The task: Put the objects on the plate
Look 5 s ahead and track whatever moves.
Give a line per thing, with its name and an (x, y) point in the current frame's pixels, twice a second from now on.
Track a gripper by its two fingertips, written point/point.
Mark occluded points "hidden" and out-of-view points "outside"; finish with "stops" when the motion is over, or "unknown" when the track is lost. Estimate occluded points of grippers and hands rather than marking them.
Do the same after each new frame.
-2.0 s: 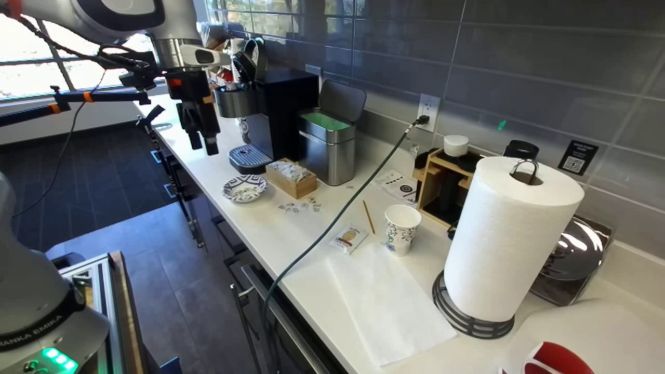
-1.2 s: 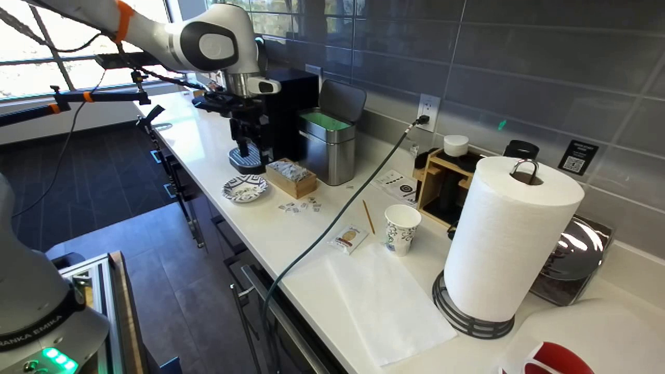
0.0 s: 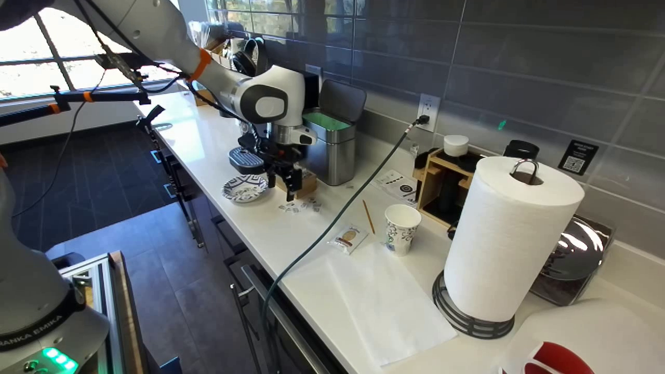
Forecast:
small seasoning packet 1: (293, 209) (293, 209) hidden hidden hidden hidden (293, 209) (293, 209) (292, 210) (291, 211) (278, 209)
gripper: (290, 201)/(272, 189) (294, 202)/(276, 190) (288, 216)/(274, 201) (291, 214)/(276, 199) (289, 218)/(274, 204) (292, 215)/(276, 202) (296, 209)/(279, 198) (301, 214)/(285, 203) (300, 214)/(291, 207) (295, 214)/(293, 213) (281, 213)/(278, 212)

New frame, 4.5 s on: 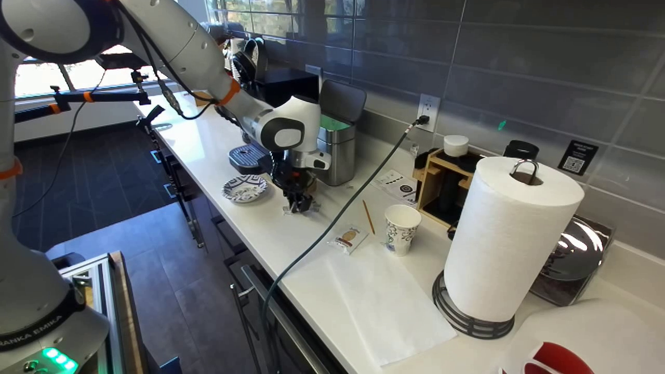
small seasoning packet 1: (292, 211) (279, 211) (261, 192) (256, 191) (252, 191) stops
gripper: (295, 214)/(293, 212) (282, 214)/(280, 212) (265, 194)/(262, 193) (245, 179)/(242, 179) (244, 170)/(238, 170) (259, 172)/(238, 169) (290, 194)/(264, 185) (291, 203)/(271, 189) (300, 206)/(283, 193) (297, 215)/(283, 202) (295, 222)/(283, 209)

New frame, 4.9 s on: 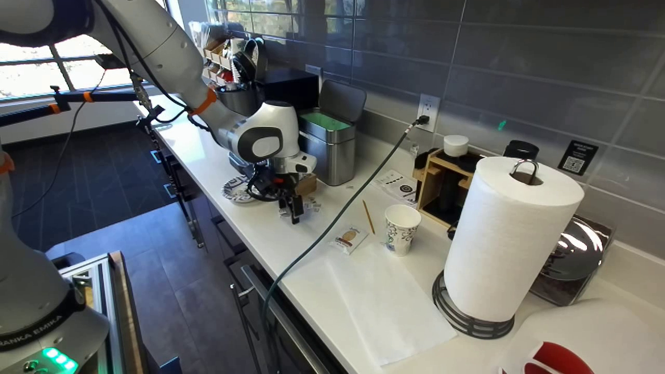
small seasoning packet 2: (283, 211) (285, 212) (286, 213) (282, 205) (266, 190) (255, 182) (251, 186) stops
gripper: (296, 222)/(283, 208) (293, 217)/(287, 210) (291, 214)/(291, 214) (284, 204)/(284, 204) (268, 188)/(267, 188) (255, 180)/(255, 180) (256, 174)/(244, 174) (285, 183)/(259, 180) (307, 202)/(284, 194) (320, 209)/(300, 200) (324, 207)/(305, 198)

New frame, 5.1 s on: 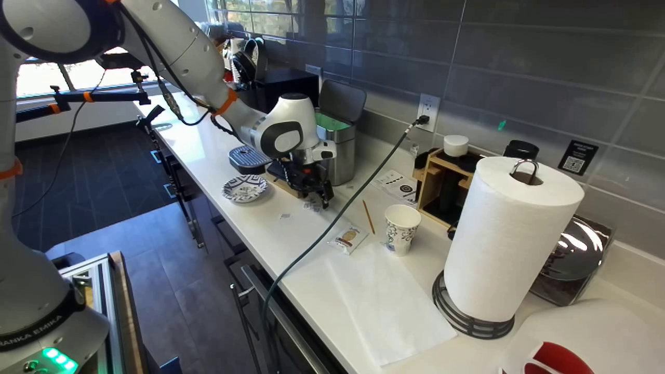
small seasoning packet 3: (306, 206) (306, 206) (306, 206) (306, 206) (306, 206) (306, 206) (311, 206) (316, 206) (305, 204) (287, 200) (262, 186)
gripper: (325, 207)/(306, 198) (326, 208)/(307, 198) (327, 215)/(302, 209) (321, 207)/(296, 204) (324, 205)/(299, 202) (323, 206)/(298, 202) (325, 207)/(305, 204) (322, 207)/(317, 206) (311, 207)/(310, 207) (288, 199)/(287, 199) (265, 183)/(264, 183)

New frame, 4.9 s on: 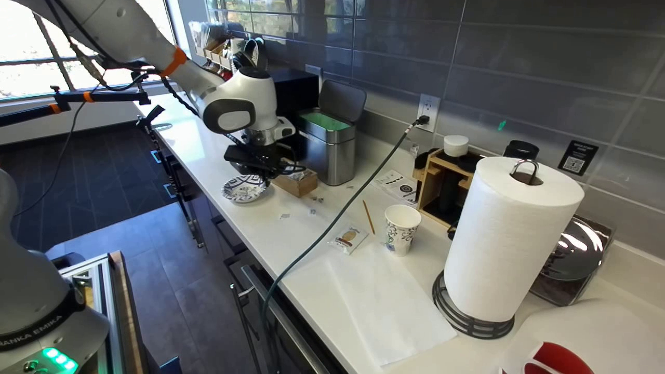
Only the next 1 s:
small seasoning packet 3: (264, 187) (251, 178) (249, 187)
gripper: (267, 185)/(267, 185) (253, 172)/(252, 172) (254, 170)/(240, 170)

